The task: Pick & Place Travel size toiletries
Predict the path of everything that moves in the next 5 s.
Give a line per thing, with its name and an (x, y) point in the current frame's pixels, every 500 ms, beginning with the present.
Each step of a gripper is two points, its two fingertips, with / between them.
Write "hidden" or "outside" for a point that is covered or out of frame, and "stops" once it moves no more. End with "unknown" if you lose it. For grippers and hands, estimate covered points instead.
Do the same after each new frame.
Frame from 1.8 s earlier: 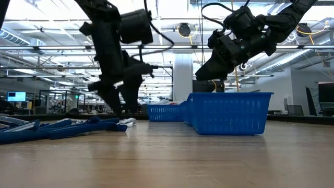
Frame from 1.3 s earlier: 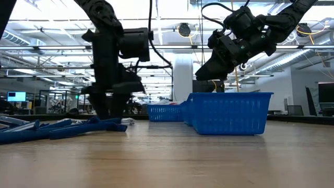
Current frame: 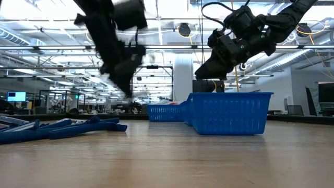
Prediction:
small clear-wrapped white toiletry packet: (128, 98) (152, 79) (177, 60) (186, 53) (188, 62) hidden hidden hidden hidden hidden hidden
robot's left gripper: (128, 100)/(128, 100) (172, 51)/(173, 51) (186, 52)/(186, 52) (186, 53)/(187, 52) (183, 57)/(185, 55) (163, 72)/(170, 73) (162, 74)/(170, 75) (150, 90)/(154, 92) (95, 109)/(94, 111) (67, 126)/(64, 129) (75, 131)/(74, 134)
robot's right gripper: (196, 74)/(197, 77) (190, 59)/(189, 63) (186, 42)/(184, 49) (186, 46)/(185, 49) (186, 51)/(186, 52) (202, 83)/(202, 83) (206, 87)/(206, 89) (201, 80)/(202, 84) stops

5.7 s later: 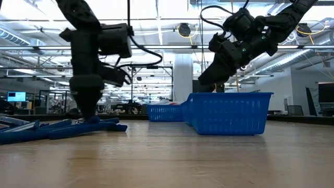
small clear-wrapped white toiletry packet: (86, 121) (129, 98) (173, 75) (192, 66) (191, 66) (191, 67) (191, 67) (190, 67) (195, 74) (209, 83) (211, 85)
robot's left gripper: (91, 127)/(91, 128) (164, 82)/(164, 82) (186, 64)/(186, 63) (192, 70)/(192, 69) (191, 69)/(191, 68) (191, 69)/(191, 69) (191, 69)/(191, 68) (191, 69)/(192, 68) (188, 74)/(191, 70) (186, 62)/(191, 56) (185, 64)/(190, 58)
robot's right gripper: (200, 79)/(201, 83) (196, 73)/(196, 76) (193, 69)/(194, 72) (195, 69)/(194, 72) (194, 67)/(193, 71) (191, 58)/(189, 63) (191, 60)/(190, 64) (191, 62)/(190, 63) (193, 66)/(192, 67) (207, 80)/(206, 81) (208, 82)/(207, 84)

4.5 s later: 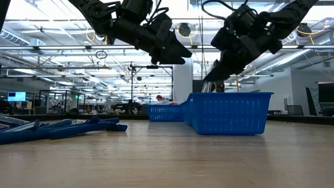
robot's left gripper: (186, 62)/(191, 56) (185, 64)/(190, 58) (185, 64)/(190, 58) (161, 87)/(164, 82) (108, 110)/(109, 110) (96, 115)/(98, 115) (85, 127)/(86, 129) (96, 120)/(98, 124) (85, 114)/(86, 118) (72, 128)/(73, 131) (75, 131)/(75, 131)

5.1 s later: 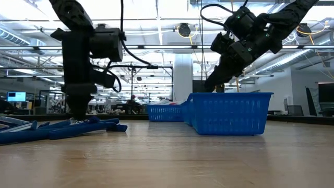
small clear-wrapped white toiletry packet: (79, 122) (146, 58) (177, 40) (180, 36) (184, 28) (191, 34) (191, 35) (192, 35) (191, 41) (202, 77) (208, 90)
robot's left gripper: (79, 126)/(79, 126) (146, 62)/(146, 62) (178, 47)/(179, 46) (181, 41)/(182, 40) (184, 32)/(185, 31) (191, 36)/(192, 35) (192, 36)/(193, 35) (192, 37)/(193, 36) (187, 45)/(192, 40) (161, 63)/(173, 62) (160, 66)/(171, 65)
robot's right gripper: (207, 83)/(206, 86) (196, 67)/(195, 71) (188, 34)/(185, 43) (187, 26)/(184, 34) (187, 24)/(183, 33) (187, 24)/(183, 32) (187, 27)/(184, 34) (186, 28)/(185, 30) (186, 35)/(185, 36) (203, 79)/(202, 80) (203, 82)/(203, 84)

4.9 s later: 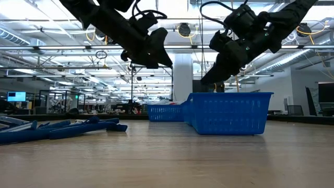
small clear-wrapped white toiletry packet: (83, 123) (83, 123) (83, 123) (84, 123) (85, 123) (118, 103) (160, 51) (172, 41) (182, 35) (185, 36) (186, 40)
robot's left gripper: (160, 66)/(171, 65) (147, 87)/(154, 87) (77, 119)/(81, 123) (71, 132)/(74, 134) (79, 131)/(80, 133) (118, 105)/(119, 106) (161, 49)/(162, 48) (173, 41)/(174, 40) (186, 36)/(187, 35) (187, 35)/(188, 34) (185, 38)/(188, 35)
robot's right gripper: (203, 82)/(203, 83) (203, 82)/(203, 85) (202, 81)/(203, 84) (203, 82)/(203, 85) (199, 78)/(199, 80) (191, 64)/(192, 67) (187, 50)/(187, 55) (184, 28)/(183, 37) (184, 24)/(182, 33) (183, 28)/(182, 31) (183, 30)/(183, 31)

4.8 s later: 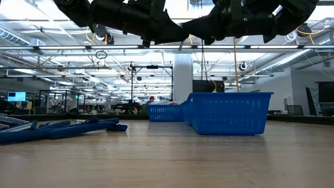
small clear-wrapped white toiletry packet: (186, 36) (189, 53) (205, 87) hidden hidden hidden hidden hidden hidden hidden hidden
small clear-wrapped white toiletry packet: (82, 123) (82, 123) (82, 123) (82, 123) (82, 123) (82, 123) (82, 123) (82, 123) (79, 124) (81, 123) (108, 120)
robot's left gripper: (186, 36)/(188, 35) (174, 48)/(182, 45) (151, 76)/(162, 77) (152, 80)/(163, 80) (140, 105)/(145, 102) (99, 122)/(100, 121) (96, 137)/(97, 138) (83, 134)/(84, 135) (60, 134)/(61, 135) (65, 133)/(65, 134) (107, 119)/(107, 120)
robot's right gripper: (183, 29)/(183, 30) (185, 48)/(185, 48) (203, 82)/(203, 83) (203, 83)/(203, 85) (201, 78)/(201, 82) stops

